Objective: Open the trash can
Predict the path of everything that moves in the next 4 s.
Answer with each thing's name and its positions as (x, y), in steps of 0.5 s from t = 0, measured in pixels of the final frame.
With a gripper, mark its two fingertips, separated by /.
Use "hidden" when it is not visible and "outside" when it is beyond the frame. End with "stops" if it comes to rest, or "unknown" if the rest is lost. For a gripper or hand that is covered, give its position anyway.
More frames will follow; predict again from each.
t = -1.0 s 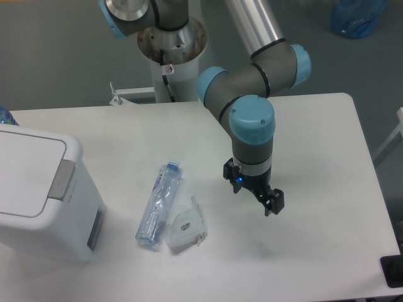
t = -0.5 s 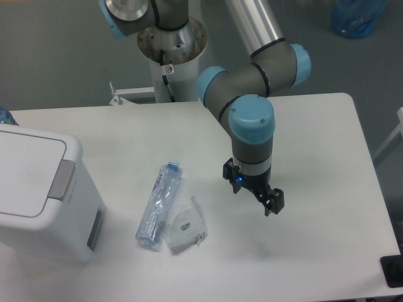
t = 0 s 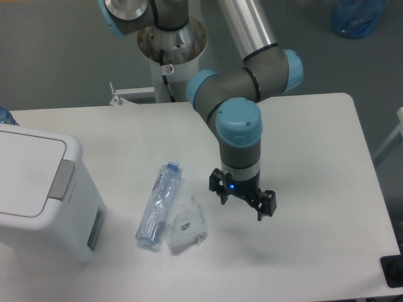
gripper: (261, 217)/(228, 202) (231, 230)/(192, 219) (176, 230)/(128, 217) (115, 217)/(68, 198) (110, 208)/(63, 190) (110, 205)/(64, 187) (111, 205)/(65, 188) (113, 205)/(65, 187) (167, 225)/(118, 210)

